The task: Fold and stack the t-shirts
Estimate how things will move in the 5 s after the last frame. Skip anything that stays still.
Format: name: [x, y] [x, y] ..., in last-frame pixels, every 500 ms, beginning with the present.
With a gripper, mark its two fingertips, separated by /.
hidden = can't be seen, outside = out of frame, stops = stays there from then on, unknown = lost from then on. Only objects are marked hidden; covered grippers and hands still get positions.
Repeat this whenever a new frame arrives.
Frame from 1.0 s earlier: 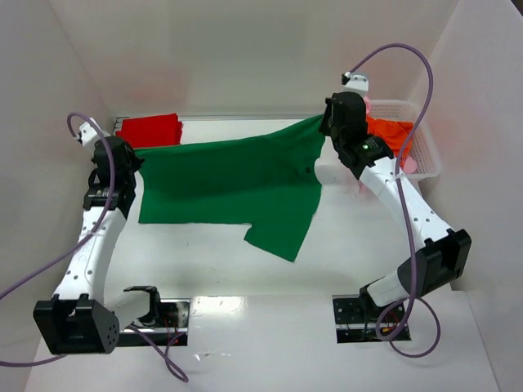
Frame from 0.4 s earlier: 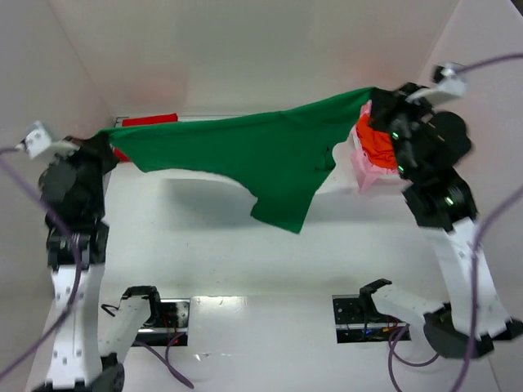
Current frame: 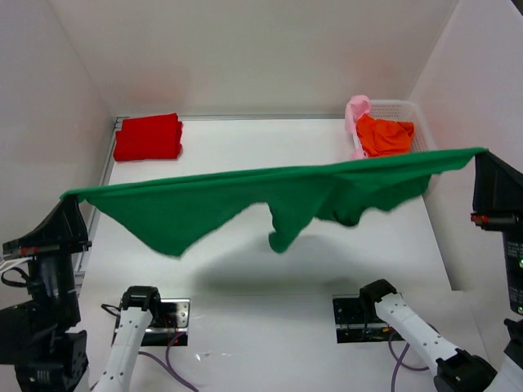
green t-shirt: [263, 196] [243, 215] [244, 212] [249, 204] [245, 196] [240, 189] [236, 187] [233, 194] [231, 198] stops
robot's left gripper: [69, 189]/[69, 189] [85, 168]/[85, 168] [112, 175]/[112, 175] [126, 167]/[126, 167] [137, 131]/[137, 131] [157, 121]/[157, 121] [154, 121]/[154, 121] [150, 138]/[150, 138] [145, 145]/[145, 145] [146, 147]/[146, 147] [149, 158]/[149, 158]
robot's right gripper: [480, 141]/[480, 141] [403, 125]/[403, 125] [363, 141]/[363, 141] [358, 137]/[358, 137] [341, 122]/[341, 122] [329, 123]/[329, 123] [320, 126]/[320, 126] [311, 142]/[311, 142] [303, 163]/[303, 163] [306, 171]/[306, 171] [306, 185]/[306, 185]

